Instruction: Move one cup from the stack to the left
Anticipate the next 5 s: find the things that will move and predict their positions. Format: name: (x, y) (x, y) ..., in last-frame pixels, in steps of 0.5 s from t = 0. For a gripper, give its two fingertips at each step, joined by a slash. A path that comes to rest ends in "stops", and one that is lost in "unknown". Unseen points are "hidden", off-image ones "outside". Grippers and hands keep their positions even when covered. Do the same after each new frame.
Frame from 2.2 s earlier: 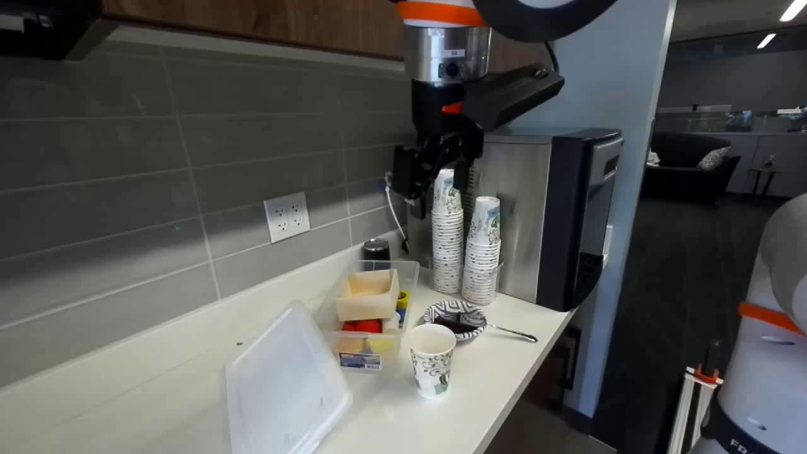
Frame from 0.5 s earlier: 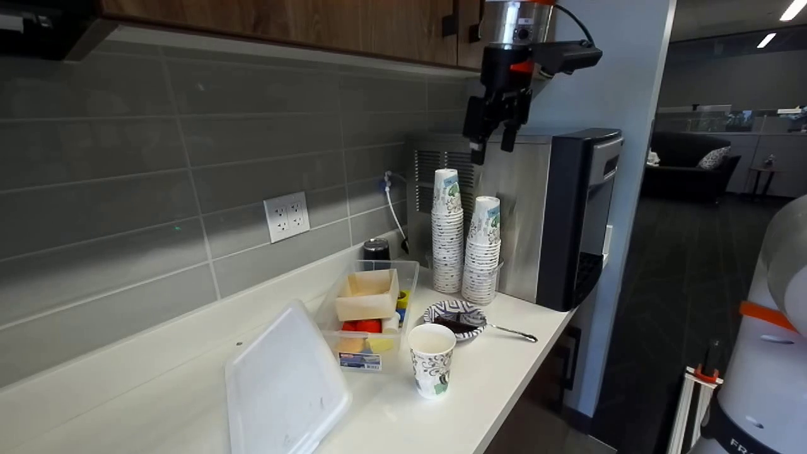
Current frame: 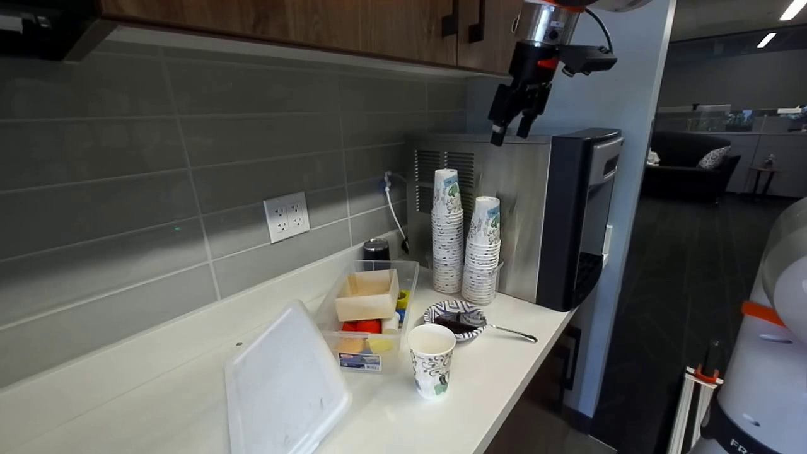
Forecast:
gripper: (521, 137)/(498, 145) (509, 150)/(488, 156) (497, 171)/(475, 178) (497, 181)/(474, 188) (499, 184)/(476, 191) (495, 189)/(473, 196) (490, 196)/(466, 203) (490, 197)/(465, 204) (490, 199)/(465, 206) (484, 205)/(472, 209) (480, 205)/(479, 205)

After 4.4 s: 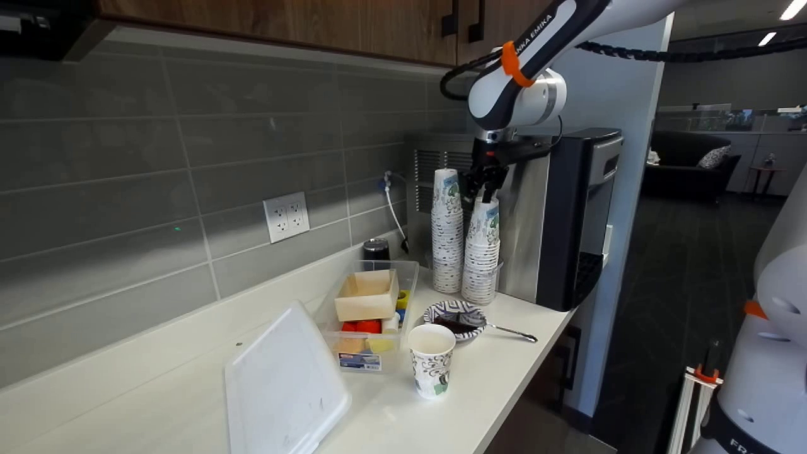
patterned white paper cup: (484, 222) (485, 221) (487, 219) (488, 211) (489, 203) (492, 195) (494, 185) (493, 170) (487, 166) (482, 181) (468, 210)
gripper: (486, 205)/(470, 210) (480, 205)/(479, 206) (483, 201)/(482, 201) (482, 195)/(481, 195) (483, 185)/(482, 186) (486, 178)/(485, 178) (487, 167)/(486, 168) (484, 152)/(483, 153) (478, 143)/(477, 143) (475, 161)/(474, 161) (460, 189)/(459, 190)

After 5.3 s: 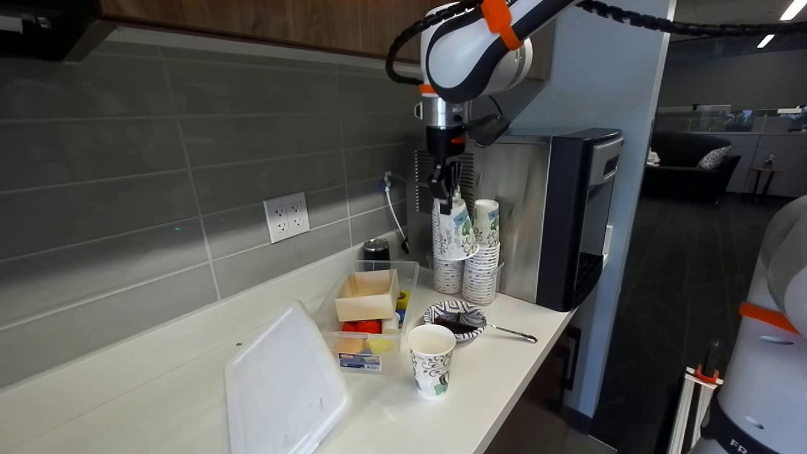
patterned white paper cup: (455, 231) (426, 267) (405, 291) (395, 303) (393, 322) (392, 337) (389, 352) (401, 358) (408, 378) (406, 400) (393, 411)
gripper: (447, 212)/(447, 213) (418, 250)/(418, 251) (400, 276)/(400, 277) (391, 295)/(391, 296) (392, 309)/(393, 310) (385, 316)/(385, 317) (385, 330)/(386, 331) (400, 331)/(401, 331) (409, 349)/(411, 350) (406, 370)/(408, 371) (387, 378)/(397, 382)

